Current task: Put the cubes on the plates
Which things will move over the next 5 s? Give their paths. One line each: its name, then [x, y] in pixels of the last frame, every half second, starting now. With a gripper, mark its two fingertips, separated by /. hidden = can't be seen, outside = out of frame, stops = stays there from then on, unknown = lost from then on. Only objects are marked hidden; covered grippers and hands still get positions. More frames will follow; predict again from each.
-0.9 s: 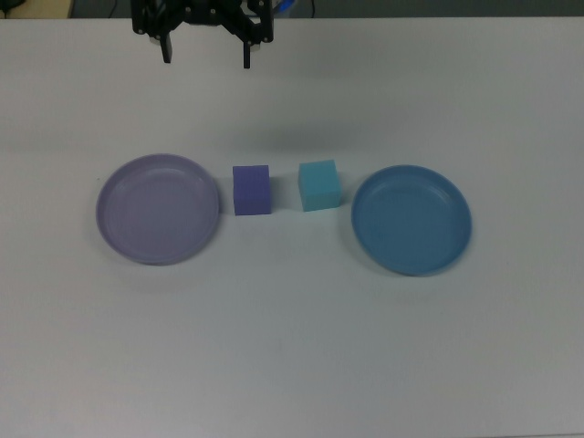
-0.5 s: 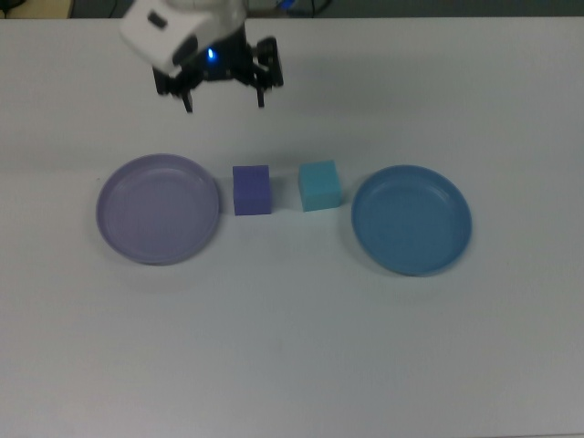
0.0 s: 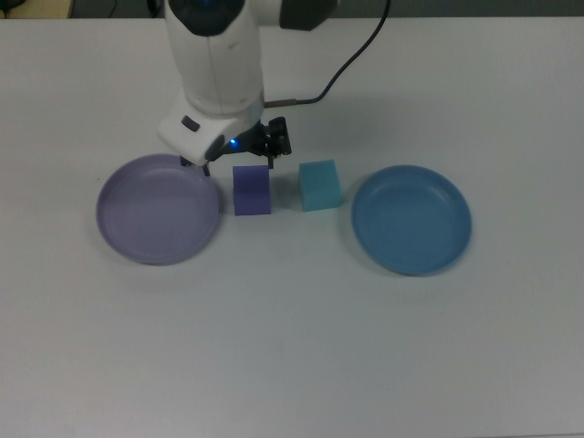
purple cube: [252, 190] [252, 190] [252, 190] [248, 193] [228, 193] [170, 197] [170, 208] stops
gripper: [211, 171]/[269, 165] [219, 189]/[272, 181] [229, 194]/[281, 186] [232, 194]/[264, 189] [211, 189]/[245, 189] [151, 195]/[186, 198] [151, 200]/[207, 204] [252, 200]/[306, 196] [297, 192]/[347, 185] [297, 190]/[347, 183] [297, 184]/[349, 179]

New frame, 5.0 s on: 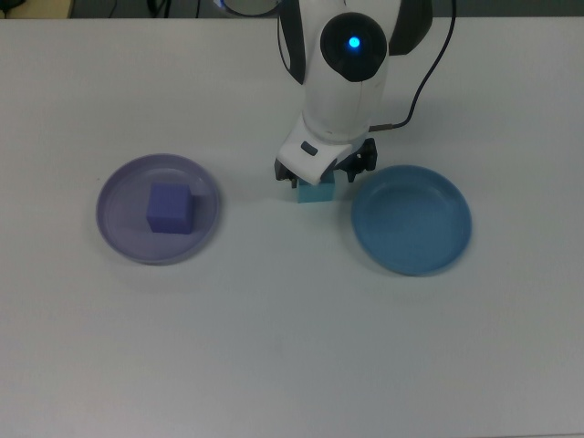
teal cube: [316, 178] [316, 178] [315, 181] [398, 186] [399, 216] stops
gripper: [297, 184]/[349, 179] [293, 178]/[342, 172] [298, 176]/[329, 174] [377, 179]/[410, 177] [381, 211]/[415, 210] [384, 190]/[442, 189] [286, 87]/[352, 92] [198, 2]/[269, 3] [183, 12]/[253, 15] [175, 17]/[244, 20] unknown

